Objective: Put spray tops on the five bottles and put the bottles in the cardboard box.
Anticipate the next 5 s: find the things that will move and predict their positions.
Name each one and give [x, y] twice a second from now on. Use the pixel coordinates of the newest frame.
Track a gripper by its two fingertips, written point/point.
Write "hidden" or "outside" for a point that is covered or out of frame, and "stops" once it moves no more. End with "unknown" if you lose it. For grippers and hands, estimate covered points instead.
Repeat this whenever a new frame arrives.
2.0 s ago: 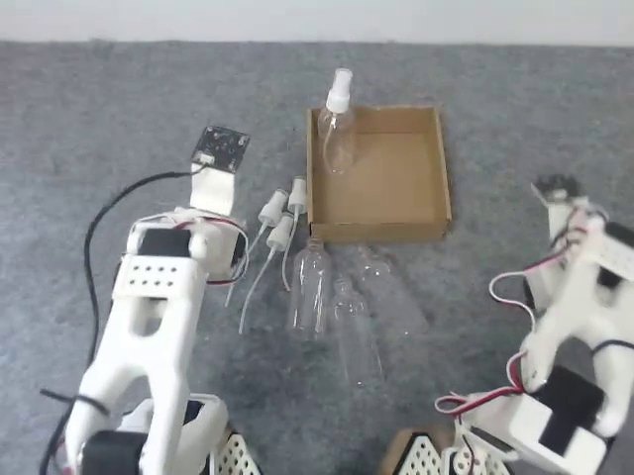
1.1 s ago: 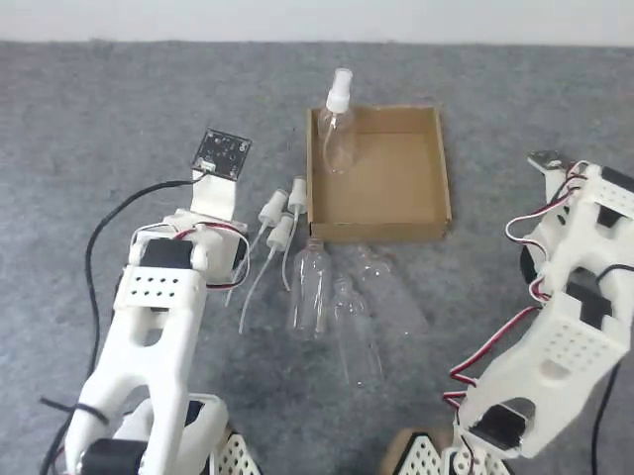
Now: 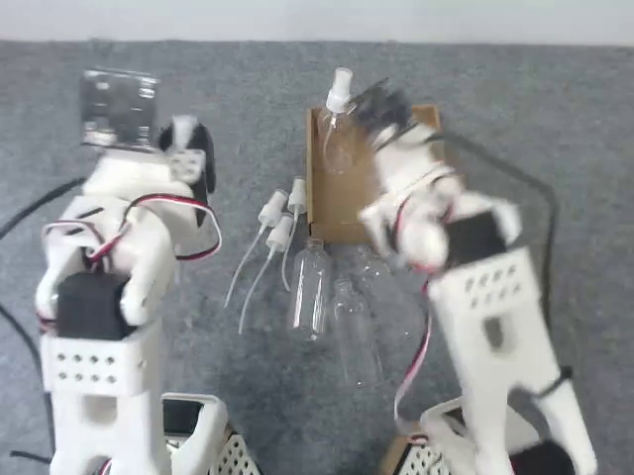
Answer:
clear plastic bottle: hidden [295, 255] [300, 259] [305, 266] [308, 265] [311, 260] [312, 258] [312, 258] [312, 259] [315, 237] [315, 198]
white spray top: [183, 148] [176, 116] [223, 117] [263, 159] [279, 197] [286, 204] [289, 204] [289, 205] [290, 208] [296, 185] [310, 145]
left gripper: [172, 125]/[199, 125] [149, 75]/[176, 67] [195, 73]/[221, 64] [242, 122]/[266, 118] [260, 168]/[285, 167] [266, 177]/[296, 178] [223, 144]/[258, 143] [249, 154]/[283, 158] [244, 165]/[278, 171] [224, 185]/[262, 192] [268, 229]/[308, 240]
right gripper: [371, 216]/[404, 200] [293, 246]/[326, 223] [275, 254]/[309, 231] [280, 265]/[315, 240] [284, 266]/[320, 238] [281, 255]/[319, 229] [278, 248]/[319, 225] [277, 246]/[319, 225] [277, 247]/[319, 225] [281, 223]/[323, 203] [287, 179]/[330, 166]

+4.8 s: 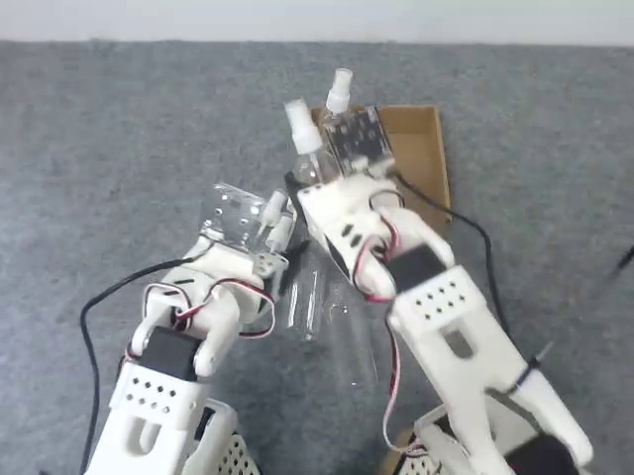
clear plastic bottle: [320, 192] [306, 209] [358, 166] [400, 131] [404, 130] stops
white spray top: [306, 135] [317, 165] [376, 129] hidden hidden hidden hidden hidden [413, 93] stops
left gripper: [267, 230]/[308, 240] [270, 228]/[308, 240] [270, 226]/[297, 231] [232, 210]/[247, 210] [207, 200]/[218, 199] [207, 200]/[218, 199] [207, 200]/[218, 199] [207, 200]/[218, 199] [207, 200]/[218, 199] [207, 202]/[218, 201] [193, 219]/[204, 219]
right gripper: [287, 175]/[332, 160] [285, 187]/[328, 177] [340, 145]/[379, 141] [382, 121]/[419, 119] [386, 127]/[422, 125] [387, 130]/[425, 128] [386, 126]/[429, 124] [391, 109]/[436, 107] [395, 91]/[442, 89] [418, 114]/[462, 112] [390, 224]/[432, 212]

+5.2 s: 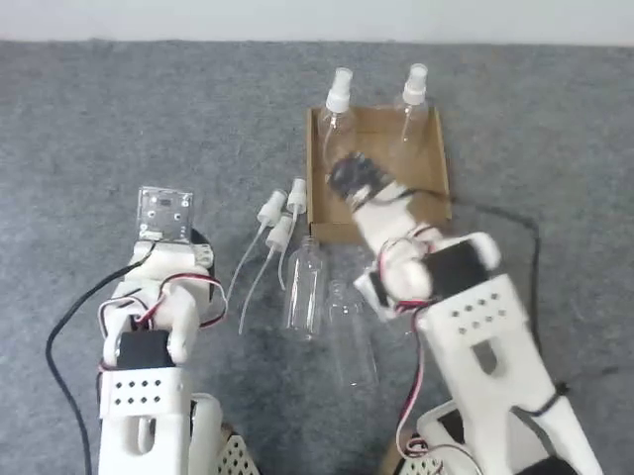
clear plastic bottle: [391, 292] [390, 293] [395, 298] [439, 312] hidden hidden hidden hidden hidden hidden hidden
left gripper: [184, 231]/[195, 231] [185, 236]/[196, 236] [186, 236]/[197, 236] [186, 236]/[197, 236] [186, 236]/[197, 236] [186, 236]/[197, 236] [186, 236]/[197, 236] [186, 237]/[197, 237] [185, 238]/[197, 238] [195, 240]/[216, 243] [252, 208]/[278, 214]
right gripper: [367, 287]/[406, 269] [367, 300]/[404, 281] [382, 312]/[411, 293] [440, 335]/[468, 316] [490, 321]/[520, 311] [537, 304]/[568, 304] [540, 266]/[572, 268] [535, 271]/[567, 273] [531, 275]/[563, 277] [487, 286]/[519, 275] [469, 319]/[496, 299]

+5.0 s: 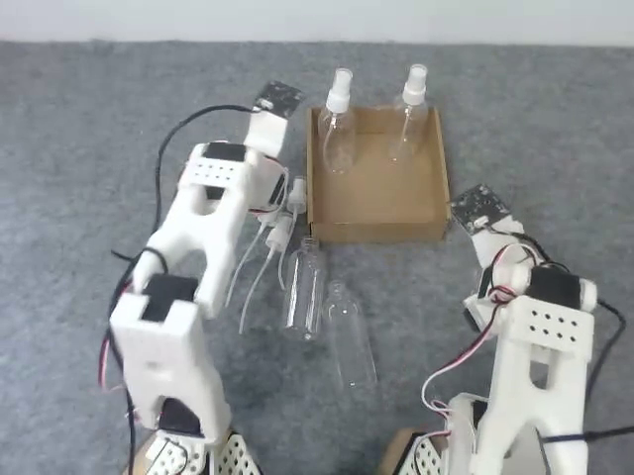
clear plastic bottle: hidden hidden hidden [319, 230] [290, 262] [289, 263] [287, 264] [285, 265] [290, 263] [297, 258] [303, 253]
white spray top: [263, 227] [242, 230] [201, 188] [165, 186] [173, 160] [183, 154] [193, 148] [203, 142] [240, 167] [261, 188] [281, 198]
white spray top: [270, 251] [270, 251] [270, 251] [270, 251] [270, 251] [266, 249] [261, 247] [257, 245] hidden hidden hidden
clear plastic bottle: [305, 291] [305, 291] [305, 291] [305, 291] [305, 291] [298, 290] [291, 289] [283, 288] stops
left gripper: [252, 208]/[278, 214] [238, 209]/[259, 215] [196, 166]/[216, 170] [152, 142]/[179, 139] [140, 122]/[168, 110] [151, 113]/[180, 102] [163, 104]/[191, 94] [174, 95]/[202, 86] [216, 130]/[244, 123] [239, 158]/[267, 153] [262, 172]/[296, 174]
right gripper: [469, 319]/[496, 299] [465, 317]/[493, 297] [417, 271]/[448, 251] [304, 231]/[338, 207] [263, 265]/[297, 239] [262, 269]/[296, 242] [261, 272]/[295, 245] [260, 275]/[294, 247] [264, 270]/[298, 238] [271, 262]/[305, 221] [277, 250]/[311, 209]

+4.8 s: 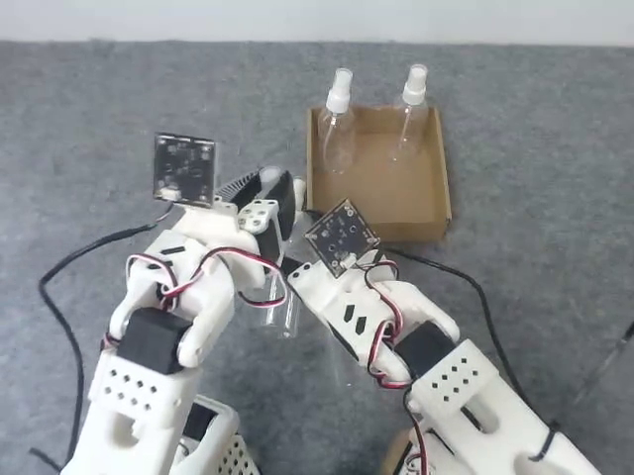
clear plastic bottle: [302, 254] [304, 250] [304, 251] [319, 231] [334, 210] [338, 195] [299, 200] [294, 214] [334, 172] [342, 163] [341, 172]
white spray top: [278, 200] [284, 194] [285, 196] [307, 173] [328, 150] [336, 132] [293, 136] [311, 165] [358, 127] [358, 118] [353, 130]
left gripper: [260, 171]/[287, 171] [266, 174]/[308, 178] [205, 124]/[256, 127] [211, 153]/[259, 156] [217, 182]/[263, 185] [228, 208]/[272, 216] [258, 222]/[306, 253] [266, 225]/[314, 260] [263, 225]/[302, 240] [242, 219]/[260, 224] [233, 217]/[241, 219]
right gripper: [276, 254]/[308, 211] [277, 244]/[316, 207] [274, 240]/[317, 210] [289, 218]/[335, 192] [303, 196]/[354, 175] [308, 180]/[360, 163] [273, 187]/[320, 171] [279, 201]/[321, 190] [319, 152]/[359, 147] [327, 149]/[365, 144] [326, 158]/[364, 154]

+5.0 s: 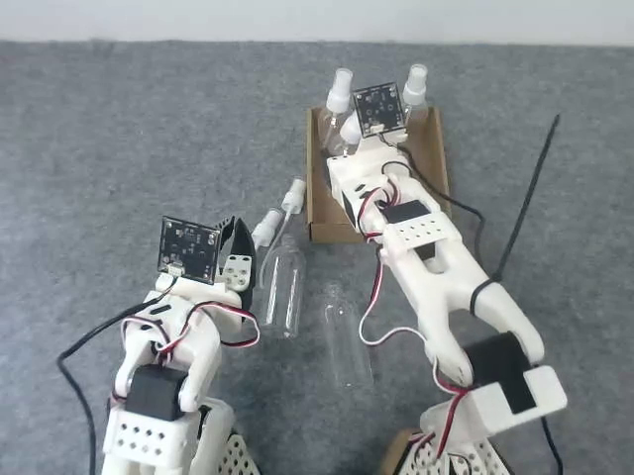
white spray top: [353, 130] [353, 134] [351, 134] [350, 135] [358, 139] [359, 140] [345, 140] [346, 139] [342, 137] [341, 136] [353, 140]

